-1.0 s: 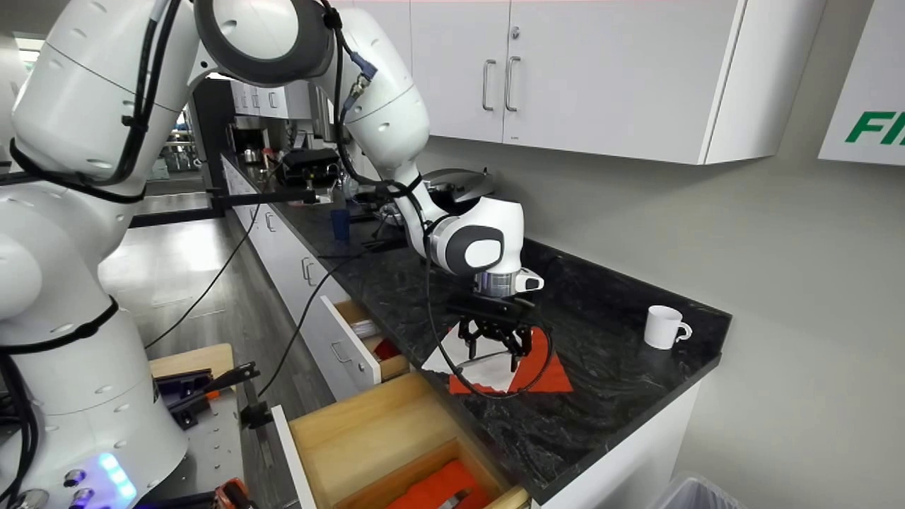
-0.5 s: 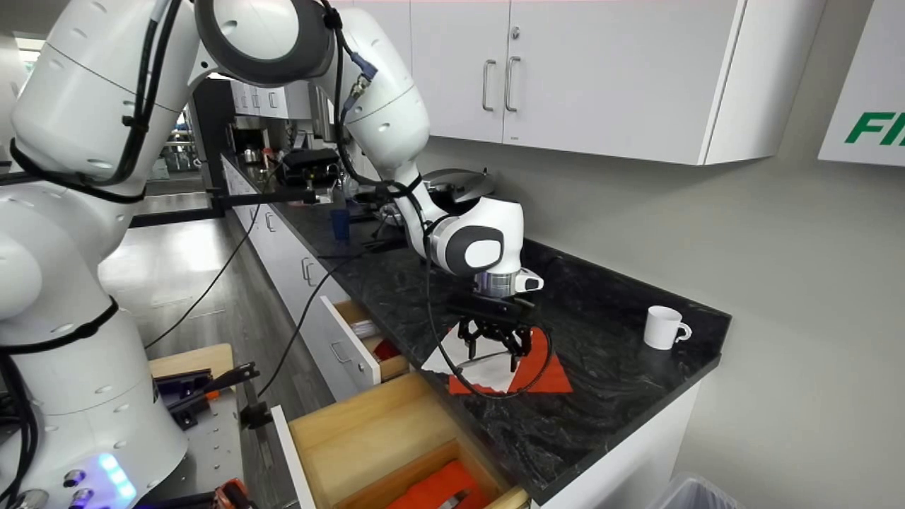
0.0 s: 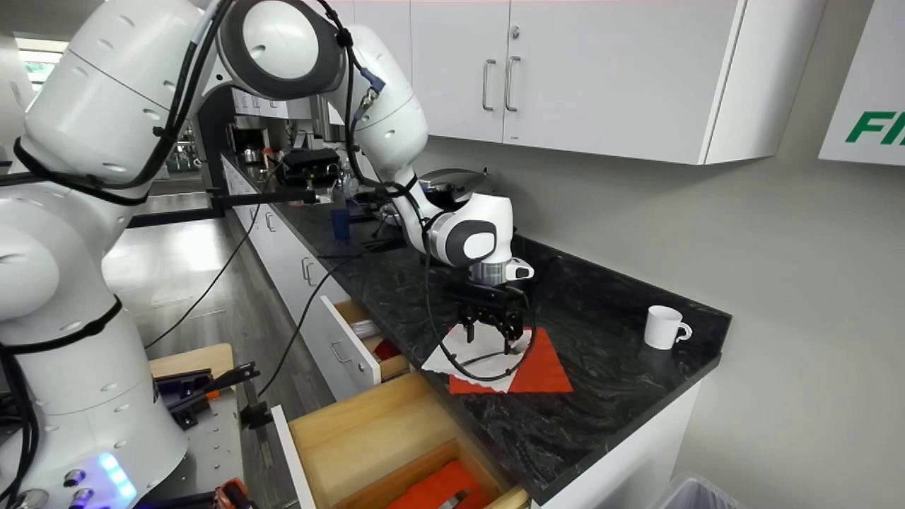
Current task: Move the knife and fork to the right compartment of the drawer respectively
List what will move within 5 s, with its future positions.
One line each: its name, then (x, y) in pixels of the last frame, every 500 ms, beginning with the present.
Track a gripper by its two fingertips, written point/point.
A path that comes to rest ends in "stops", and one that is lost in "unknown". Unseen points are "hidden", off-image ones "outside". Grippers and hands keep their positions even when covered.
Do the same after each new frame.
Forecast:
gripper: (507, 352)/(473, 342) (506, 351)/(479, 338) (506, 360)/(484, 343) (500, 363)/(481, 344) (496, 361)/(485, 350) (499, 363)/(483, 346) (506, 361)/(488, 342) (503, 362)/(490, 348) (499, 359)/(496, 356) (498, 355)/(497, 354) (493, 343)/(491, 341)

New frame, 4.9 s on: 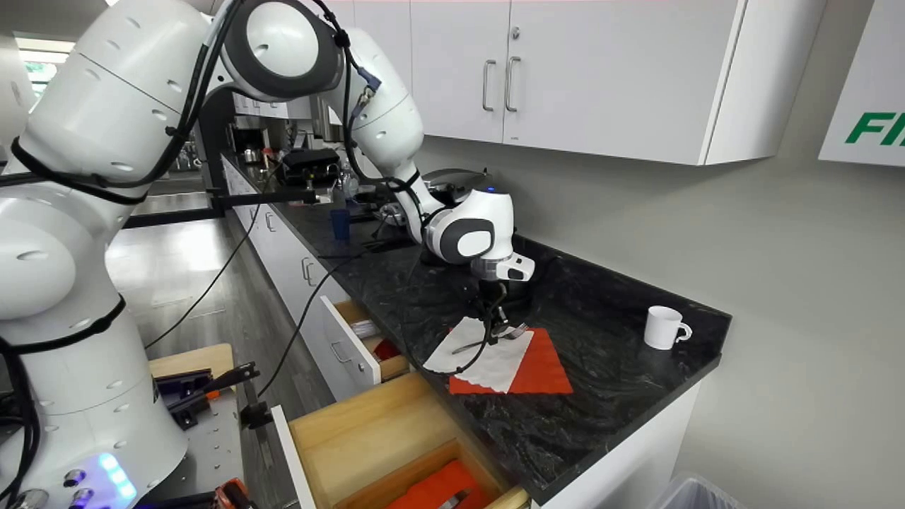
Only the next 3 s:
metal fork: (491, 339) (481, 349) (456, 379) (429, 411) (408, 442) (421, 466) (433, 491)
gripper: (494, 343)/(493, 342) (485, 352)/(483, 350) (450, 379)/(448, 377) (421, 414)/(419, 411) (413, 443)/(411, 440) (422, 459)/(419, 456) (428, 468)/(416, 457)

